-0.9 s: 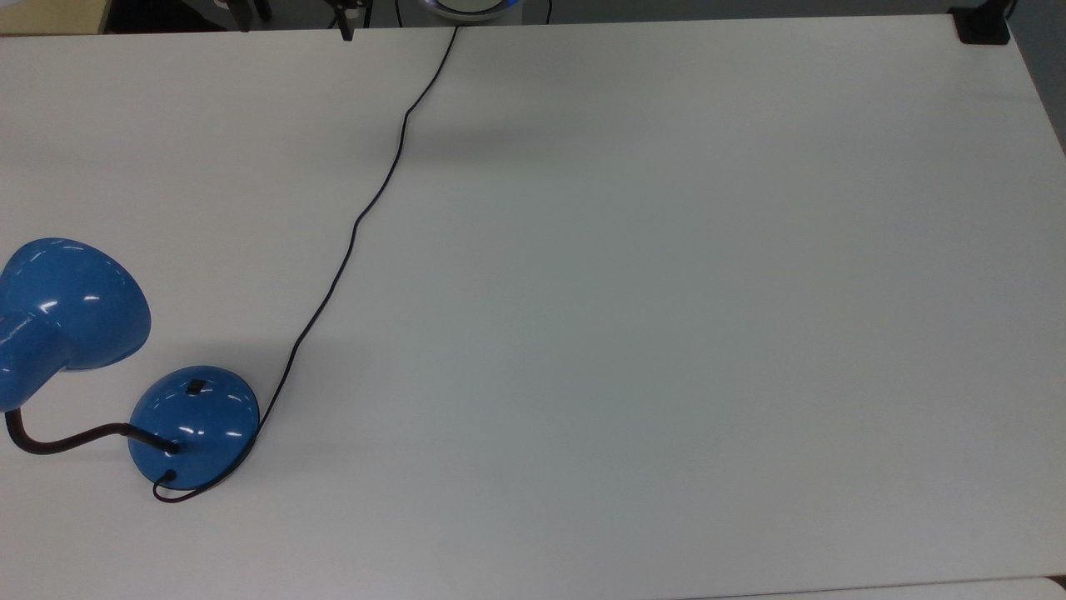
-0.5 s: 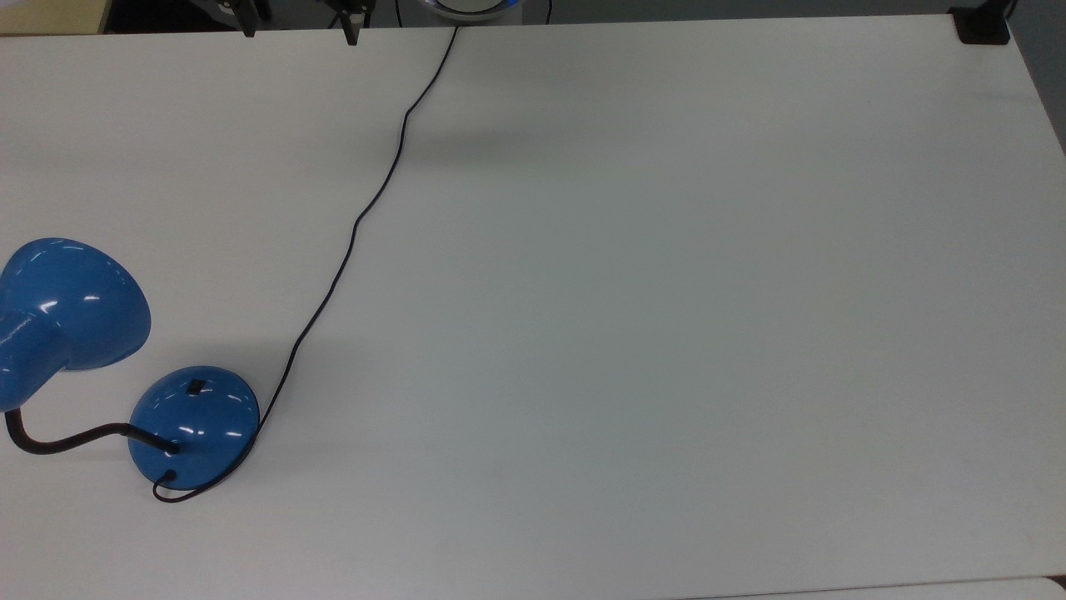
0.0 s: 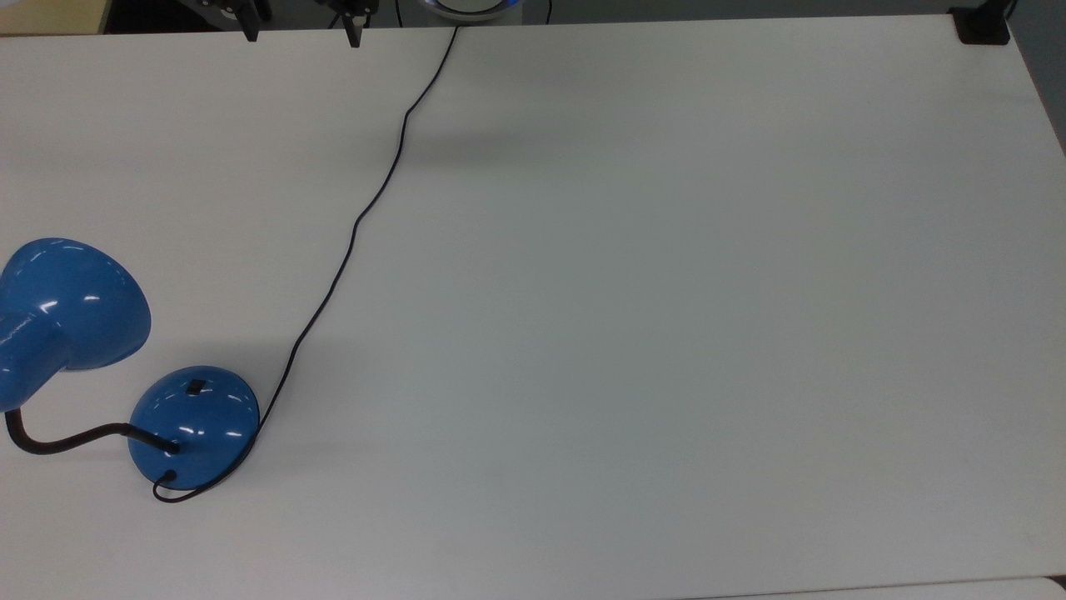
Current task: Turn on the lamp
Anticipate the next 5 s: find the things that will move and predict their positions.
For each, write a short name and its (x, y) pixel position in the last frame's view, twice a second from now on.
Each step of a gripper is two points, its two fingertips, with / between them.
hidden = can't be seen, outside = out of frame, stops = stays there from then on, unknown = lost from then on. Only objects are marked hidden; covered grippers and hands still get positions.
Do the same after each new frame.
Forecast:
gripper: (262, 35)/(351, 40) (262, 41)/(343, 41) (296, 82)/(297, 82) (223, 210)/(224, 210) (199, 296)/(200, 296) (195, 343)/(196, 344) (193, 378)/(194, 378) (198, 388)/(199, 388) (196, 390)/(196, 391) (193, 396)/(194, 396) (183, 401)/(184, 401)

